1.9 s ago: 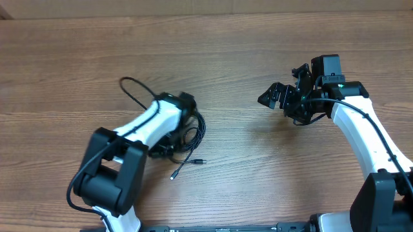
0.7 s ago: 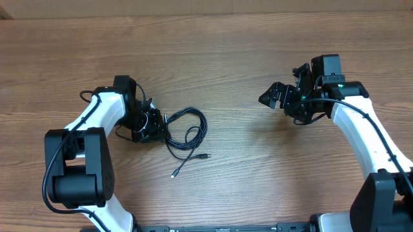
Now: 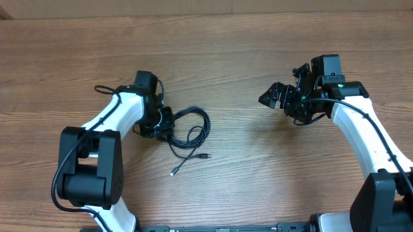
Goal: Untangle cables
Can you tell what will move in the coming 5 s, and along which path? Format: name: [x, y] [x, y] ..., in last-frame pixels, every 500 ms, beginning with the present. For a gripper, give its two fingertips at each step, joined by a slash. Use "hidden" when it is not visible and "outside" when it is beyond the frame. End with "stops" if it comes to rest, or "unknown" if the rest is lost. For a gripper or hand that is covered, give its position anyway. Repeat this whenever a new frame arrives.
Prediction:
coiled black cable bundle: [190, 132] [197, 125] [205, 108] [209, 100] [207, 98] [208, 105] [208, 108] [210, 110] [219, 116] [224, 121] [223, 117]
robot's left gripper: [168, 133]/[173, 131] [178, 121]/[178, 121] [189, 102]/[189, 102] [192, 100]/[192, 100] [193, 99]/[193, 99] [195, 99]/[195, 99] [196, 99]/[196, 99] [196, 100]/[196, 100] [214, 108]/[214, 108] stops
robot's right gripper: [261, 101]/[285, 111] [261, 104]/[285, 115] [260, 108]/[282, 121] [237, 119]/[255, 128] [202, 146]/[219, 147] [218, 125]/[222, 126] [220, 121]/[222, 121] [233, 117]/[236, 116] [229, 123]/[237, 121] [225, 132]/[231, 131] [221, 119]/[221, 119]

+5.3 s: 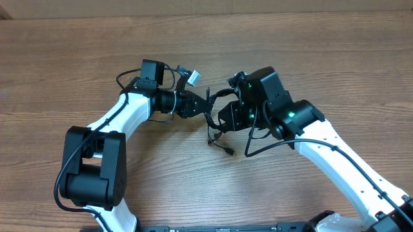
coiled black cable bundle: [222, 113] [219, 110] [217, 108] [217, 108] [217, 110] [216, 112] [214, 115] [214, 116] [211, 118] [209, 115] [210, 113]
robot's right gripper: [221, 114]/[221, 114] [221, 112]/[221, 112] [221, 111]/[221, 111] [222, 111]/[222, 111] [220, 116]/[220, 116] [214, 121]/[214, 121] [209, 126]/[209, 126] [209, 126]/[209, 126] [203, 134]/[203, 134] [199, 128]/[199, 128] [199, 123]/[205, 122]

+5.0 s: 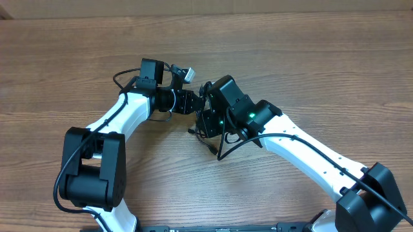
coiled black cable bundle: [210, 113] [212, 115] [217, 117] [217, 117] [217, 117] [219, 116] [219, 115] [211, 115] [208, 122] [203, 128] [198, 134]
robot's left gripper: [204, 104]/[204, 104] [204, 104]/[204, 104] [204, 104]/[204, 104] [204, 104]/[205, 104] [205, 103]/[205, 104] [198, 102]/[215, 105] [200, 103]/[211, 104] [195, 101]/[195, 101] [189, 98]/[190, 97] [187, 96]/[187, 96] [190, 95]/[190, 95]
robot's right gripper: [199, 123]/[205, 122] [204, 122]/[216, 118] [200, 109]/[216, 105] [235, 102]/[254, 105] [230, 111]/[241, 114] [235, 113]/[235, 113] [234, 112]/[234, 112] [229, 113]/[229, 113] [224, 120]/[225, 120] [220, 124]/[220, 124] [214, 133]/[214, 133]

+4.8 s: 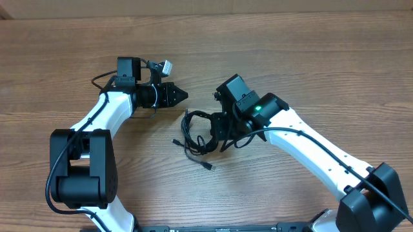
coiled black cable bundle: [199, 135] [196, 133] [199, 131] [197, 129] [202, 121] [199, 115] [195, 112] [195, 109] [201, 113] [204, 116] [199, 112]
robot's left gripper: [188, 95]/[188, 95] [192, 96]/[192, 96] [192, 97]/[192, 97] [192, 98]/[192, 98] [192, 98]/[192, 98] [197, 100]/[197, 100] [205, 103]/[207, 102] [202, 101]/[210, 102] [195, 98]/[203, 99] [188, 98]/[198, 99] [184, 97]/[194, 98]
robot's right gripper: [215, 133]/[215, 133] [212, 131]/[212, 131] [215, 129]/[215, 129] [214, 126]/[214, 126] [217, 120]/[217, 120] [214, 115]/[215, 115] [209, 111]/[209, 111] [210, 108]/[210, 108] [226, 107]/[226, 107] [217, 112]/[217, 112] [211, 108]/[211, 109]

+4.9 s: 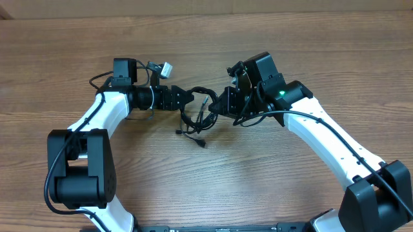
coiled black cable bundle: [199, 112] [199, 111] [194, 106] [188, 100] [188, 91] [188, 89] [188, 88] [189, 87] [189, 86] [188, 85] [187, 83]
robot's left gripper: [182, 97]/[193, 97] [189, 98]/[189, 98] [188, 98]/[188, 98] [172, 99]/[172, 99] [171, 95]/[171, 95] [173, 94]/[173, 94] stops
robot's right gripper: [212, 109]/[212, 109] [211, 107]/[211, 107] [206, 99]/[227, 106] [225, 100]/[246, 108] [206, 117]/[221, 116] [200, 114]/[214, 113] [195, 118]/[209, 116] [192, 113]/[203, 111] [189, 108]/[203, 104] [189, 106]/[200, 103] [195, 109]/[196, 109]

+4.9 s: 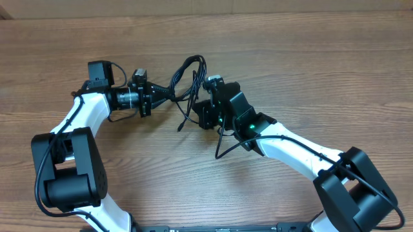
coiled black cable bundle: [188, 84] [182, 82] [179, 81] [179, 81] [179, 80] [179, 80] [179, 79] [181, 78] [183, 79] [185, 82] [190, 88]
robot's left gripper: [174, 92]/[174, 92] [167, 91]/[167, 91] [166, 92]/[166, 92] [166, 92]/[166, 92] [166, 92]/[166, 92] [166, 92]/[166, 92] [166, 92]/[166, 92] [165, 85]/[165, 85] [165, 83]/[165, 83] [170, 84]/[170, 84] [170, 86]/[170, 86]
robot's right gripper: [195, 106]/[195, 106] [190, 112]/[202, 106] [180, 105]/[197, 95] [182, 104]/[197, 96] [185, 104]/[199, 96] [185, 94]/[197, 88] [189, 93]/[192, 92] [190, 105]/[190, 105] [198, 104]/[198, 104] [204, 105]/[205, 104] [217, 108]/[219, 107]

